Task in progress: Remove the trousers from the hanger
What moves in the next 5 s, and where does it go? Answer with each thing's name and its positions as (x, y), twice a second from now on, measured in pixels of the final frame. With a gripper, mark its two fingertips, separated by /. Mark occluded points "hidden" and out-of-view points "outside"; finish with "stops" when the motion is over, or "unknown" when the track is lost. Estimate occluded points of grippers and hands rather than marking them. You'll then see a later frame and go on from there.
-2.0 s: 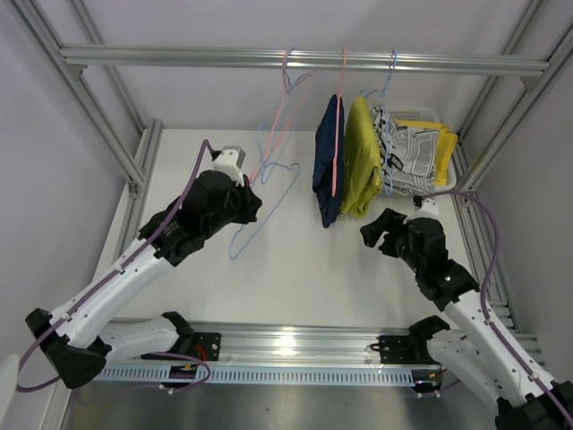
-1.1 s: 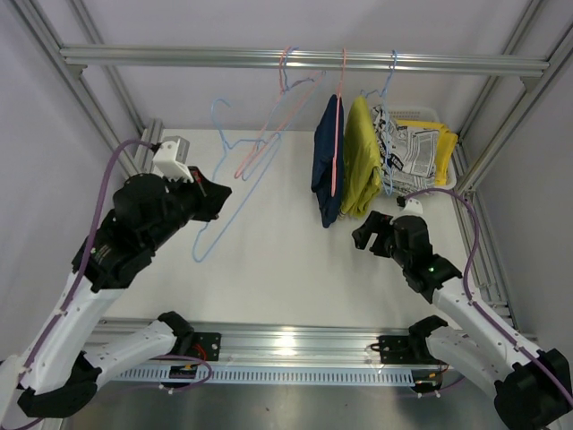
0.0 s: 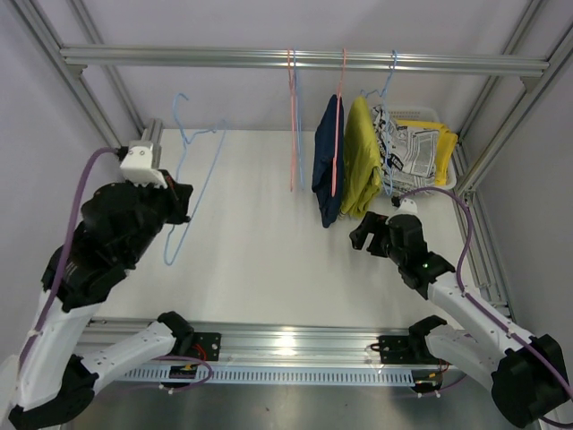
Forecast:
light blue wire hanger: (191, 176) (205, 152) (226, 128) (240, 116) (255, 118) (275, 120) (284, 120) stops
robot's left gripper: (191, 185)/(191, 185) (204, 155)/(204, 155) (229, 140)/(229, 140) (237, 121)/(237, 121) (253, 128)/(253, 128) (277, 132)/(277, 132) (283, 132)/(283, 132) (289, 133)/(289, 133) (289, 138)/(291, 138) (281, 150)/(283, 150) (262, 157)/(269, 158)
robot's right gripper: (351, 234)/(376, 239) (350, 237)/(376, 242) (346, 237)/(371, 240) (342, 242)/(367, 244) stops

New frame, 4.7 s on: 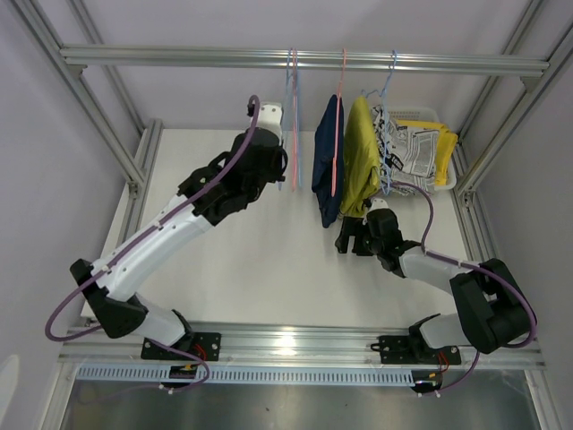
light blue wire hanger: (382, 125) (382, 125) (385, 123) (397, 121) (382, 123) (377, 126) (376, 126) (371, 125) stops
yellow-green trousers: (360, 161) (360, 160) (364, 171) (382, 208) (365, 186) (360, 187) stops
robot's left gripper: (275, 156)/(278, 157) (251, 153)/(260, 155) (219, 165)/(231, 166) (210, 172)/(223, 172) (209, 171)/(224, 172) stops
robot's right gripper: (336, 243)/(361, 244) (343, 237)/(370, 239) (373, 203)/(406, 208) (381, 162)/(420, 168) (368, 207)/(404, 210) (373, 238)/(408, 241) (389, 174)/(428, 179) (368, 133)/(398, 138) (363, 115)/(378, 122) (359, 114)/(362, 117) (359, 121)/(359, 121)

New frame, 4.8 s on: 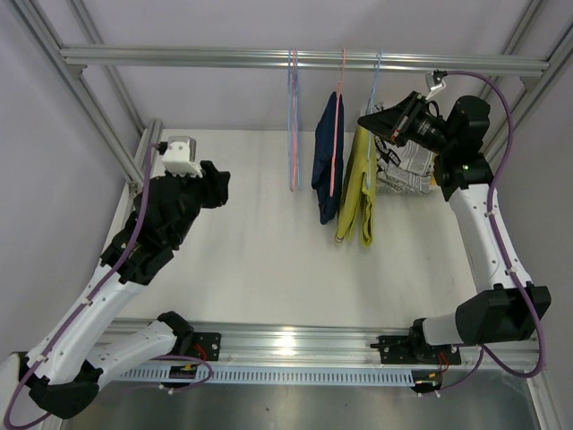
light blue wire hanger: (372, 124) (370, 124) (366, 121) (365, 115) (370, 108) (383, 127) (387, 165) (390, 201) stops
yellow-green trousers: (358, 184) (357, 182) (354, 176) (349, 163) (353, 151) (361, 157) (364, 193) (367, 228) stops
robot's left gripper: (210, 172)/(228, 172) (210, 172)/(228, 172) (210, 172)/(228, 172) (210, 172)/(229, 172) (211, 172)/(230, 173) (221, 176)/(240, 178) (252, 197)/(271, 206) (265, 214)/(284, 223) (316, 239)/(336, 252) (344, 242)/(364, 255) (351, 235)/(372, 246)
robot's right gripper: (360, 120)/(360, 120) (358, 120)/(358, 121) (355, 119)/(355, 119) (357, 113)/(357, 113) (362, 105)/(362, 105) (377, 125)/(377, 125) (377, 176)/(378, 177) (379, 199)/(379, 199) (381, 194)/(381, 194) stops

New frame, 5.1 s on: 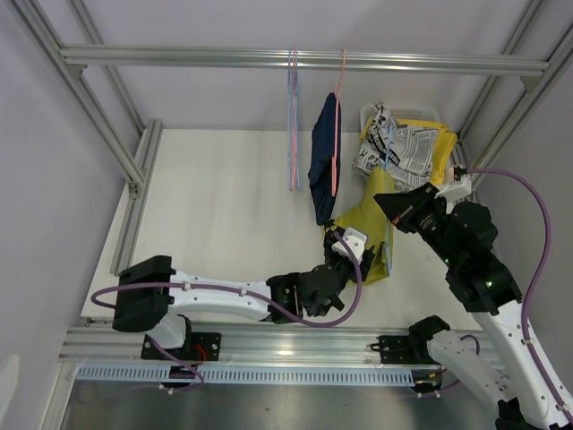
light blue wire hanger: (388, 202) (388, 202) (389, 203) (388, 205) (385, 209) (383, 213) (382, 218) (373, 222) (368, 223) (368, 236) (370, 231)
yellow-green trousers: (365, 231) (364, 232) (363, 232) (361, 230) (360, 227) (359, 223) (361, 221) (352, 214) (336, 221) (320, 219) (274, 227)
robot's left gripper: (352, 235)/(373, 246) (362, 237)/(383, 248) (360, 232)/(380, 241) (358, 230)/(376, 238) (355, 225)/(371, 231) (356, 219)/(369, 224) (364, 218)/(364, 218) (343, 209)/(343, 210) (331, 211)/(331, 211) (308, 195)/(308, 195) (266, 204)/(266, 204)
robot's right gripper: (377, 195)/(378, 195) (378, 196)/(378, 196) (379, 197)/(379, 197) (379, 199)/(379, 199) (381, 205)/(381, 205) (378, 209)/(378, 209) (378, 213)/(378, 213) (377, 224)/(377, 224) (369, 234)/(369, 234) (365, 234)/(365, 234) (373, 237)/(373, 237)

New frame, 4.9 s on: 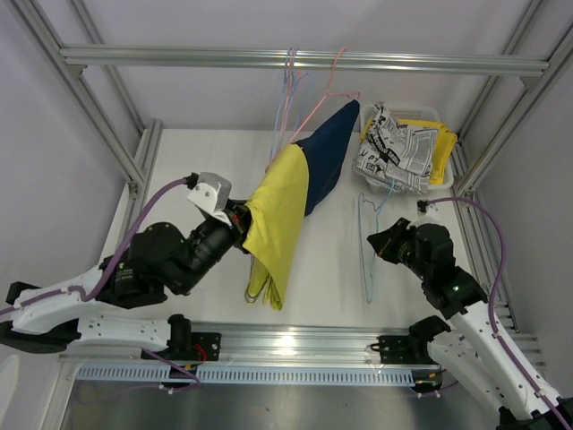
light blue wire hanger: (370, 238) (373, 201) (376, 167) (375, 154) (370, 153) (370, 159) (346, 166) (324, 157) (316, 145) (307, 138) (307, 128)
yellow-green trousers: (278, 222) (257, 248) (239, 271) (240, 279) (242, 280) (246, 282) (248, 284) (245, 285) stops
robot's left gripper: (269, 200)/(269, 201) (238, 226)/(238, 226) (228, 247)/(229, 247) (233, 254)/(233, 254) (234, 255)/(235, 255) (238, 258)/(239, 258) (241, 260)/(241, 260) (239, 262)/(239, 262) (235, 263)/(236, 263) stops
robot's right gripper: (370, 237)/(370, 237) (386, 209)/(386, 210) (376, 169)/(376, 169) (368, 156)/(369, 156) (361, 157)/(361, 157) (374, 161)/(374, 161) (340, 167)/(340, 167) (310, 159)/(310, 159) (312, 145)/(313, 145) (294, 137)/(294, 137) (295, 128)/(295, 128)

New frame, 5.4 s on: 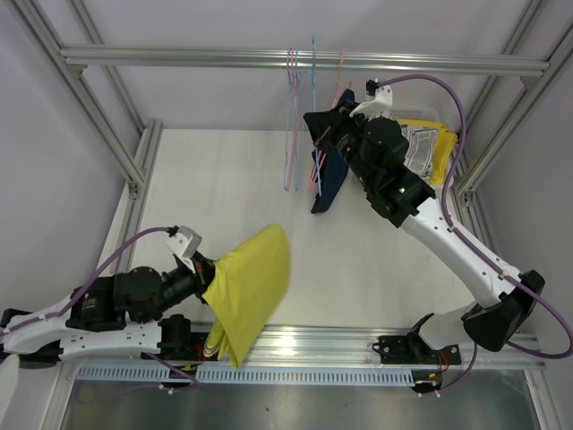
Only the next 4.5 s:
light blue wire hanger: (316, 118) (305, 118) (303, 120) stops
yellow-green trousers: (249, 288) (249, 288) (248, 288) (250, 288) (245, 288) (259, 317) (257, 326) (255, 335) (254, 335) (263, 336)
robot's left gripper: (237, 266)/(237, 267) (236, 266)/(237, 267) (236, 266)/(236, 266) (237, 266)/(237, 267) (238, 266)/(238, 267) (257, 296)/(257, 297) (259, 303)/(260, 304) (259, 305)/(259, 305) (259, 307)/(259, 308) (258, 304)/(259, 311)
robot's right gripper: (308, 114)/(308, 114) (299, 115)/(299, 115) (296, 118)/(296, 118) (288, 126)/(312, 130) (322, 161)/(347, 148) (297, 242)/(300, 209) (288, 300)/(277, 263) (271, 336)/(259, 304) (268, 332)/(259, 309) (264, 327)/(263, 323)

